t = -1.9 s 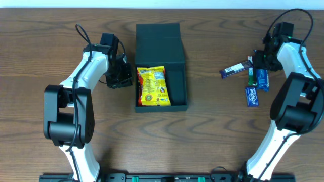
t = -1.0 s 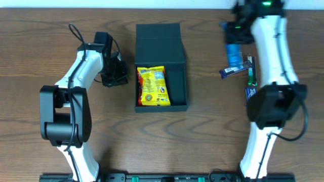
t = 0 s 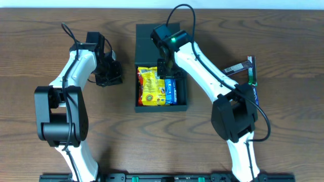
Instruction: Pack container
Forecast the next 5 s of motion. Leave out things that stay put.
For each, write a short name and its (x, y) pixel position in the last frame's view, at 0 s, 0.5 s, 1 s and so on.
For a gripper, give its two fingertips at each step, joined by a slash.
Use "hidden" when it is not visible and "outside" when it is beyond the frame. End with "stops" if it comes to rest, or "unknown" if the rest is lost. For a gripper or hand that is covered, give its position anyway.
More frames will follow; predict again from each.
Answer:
robot's left gripper: (121, 81)/(122, 80) (121, 81)/(122, 81) (121, 81)/(122, 81) (121, 81)/(122, 81) (121, 81)/(122, 80) (121, 80)/(122, 80) (123, 79)/(123, 79) (127, 80)/(127, 80) stops
robot's right gripper: (165, 78)/(174, 78) (165, 81)/(178, 81) (164, 78)/(178, 77) (171, 64)/(171, 64) (174, 70)/(176, 70) (167, 75)/(167, 75) (154, 77)/(154, 77) (145, 82)/(145, 82) (154, 75)/(154, 75) (173, 82)/(173, 82) (167, 88)/(167, 88)

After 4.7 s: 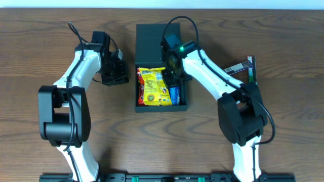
dark blue candy bar: (236, 69) (236, 69) (236, 69) (236, 69) (236, 69) (236, 69) (236, 69) (235, 69) (235, 69) (214, 60) (187, 67)
robot's left gripper: (128, 80)/(128, 80) (135, 80)/(135, 80) (137, 80)/(137, 80) (137, 79)/(137, 79) (136, 79)/(137, 79) (136, 79)/(137, 79) (136, 79)/(137, 79) (136, 79)/(137, 79) (136, 79)/(137, 79) (136, 79)/(137, 79) (131, 78)/(131, 78)
robot's right gripper: (172, 86)/(172, 86) (164, 90)/(164, 90) (161, 86)/(161, 86) (166, 78)/(166, 78) (223, 51)/(232, 53) (230, 58)/(240, 67) (228, 62)/(236, 73) (235, 67)/(240, 73) (235, 67)/(239, 71) (222, 50)/(228, 52) (180, 64)/(186, 63)

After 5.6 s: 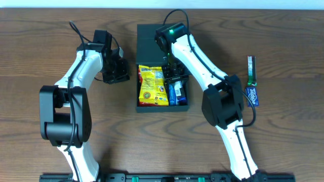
dark blue candy bar: (179, 87) (188, 87) stops
green candy bar: (252, 71) (252, 71) hidden hidden (252, 71) (252, 71) (251, 71) (250, 70) (241, 65) (212, 58) (186, 76)
yellow snack bag: (153, 85) (160, 86) stops
robot's right gripper: (174, 87)/(180, 86) (174, 85)/(190, 82) (179, 68)/(195, 65) (261, 51)/(279, 53) (260, 59)/(278, 62) (246, 59)/(263, 59) (243, 67)/(257, 68) (245, 67)/(253, 67) (241, 58)/(247, 59) (204, 54)/(210, 54) (182, 73)/(187, 72)

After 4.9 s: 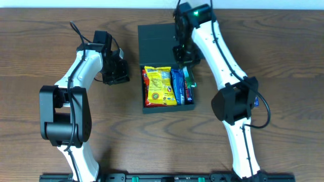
green candy bar: (187, 73) (180, 86) (184, 83) stops
blue Eclipse gum pack: (252, 97) (252, 97) (252, 97) hidden (252, 97) (252, 97) (251, 97) (251, 97) (249, 96) (222, 63) (187, 73)
robot's right gripper: (182, 68)/(188, 67) (177, 81)/(183, 80) (177, 80)/(189, 78) (203, 46)/(221, 44) (258, 80)/(279, 81) (244, 96)/(263, 96) (242, 96)/(260, 95) (244, 93)/(255, 92) (244, 92)/(252, 92) (221, 59)/(229, 59) (175, 70)/(183, 68)

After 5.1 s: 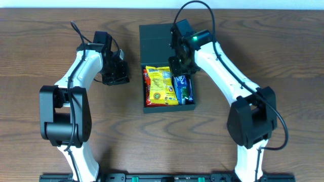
dark green box with hinged lid: (167, 68) (167, 68) (167, 68) (167, 68) (167, 68) (167, 67) (167, 56) (168, 59) (168, 73) (168, 86) (168, 86)
robot's left gripper: (128, 80)/(129, 80) (128, 80)/(129, 80) (129, 72)/(129, 72) (133, 57)/(134, 56) (140, 56)/(141, 56) (143, 52)/(143, 52) (144, 36)/(144, 36) (145, 28)/(145, 27) (144, 36)/(144, 36) (146, 46)/(146, 46) (140, 45)/(161, 48)
robot's right gripper: (174, 74)/(182, 72) (169, 79)/(183, 77) (190, 45)/(191, 45) (201, 54)/(201, 54) (191, 55)/(191, 55) (184, 53)/(184, 53) (183, 49)/(183, 49) (185, 34)/(185, 34) (188, 47)/(188, 47) (205, 43)/(205, 43) (208, 40)/(232, 28)

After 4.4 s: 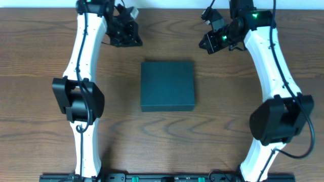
robot's left gripper: (142, 43)/(143, 43) (142, 48)/(162, 51) (133, 31)/(158, 34) (125, 31)/(151, 33) (74, 17)/(111, 20) (51, 62)/(88, 61) (69, 111)/(98, 109) (72, 120)/(99, 115) stops
robot's right gripper: (200, 45)/(200, 45) (207, 40)/(232, 28) (208, 40)/(232, 28) (208, 40)/(232, 28) (208, 40)/(232, 28) (208, 40)/(232, 28) (208, 40)/(232, 28) (208, 40)/(232, 28) (206, 40)/(231, 27) (221, 79)/(253, 61) (218, 121)/(245, 109)

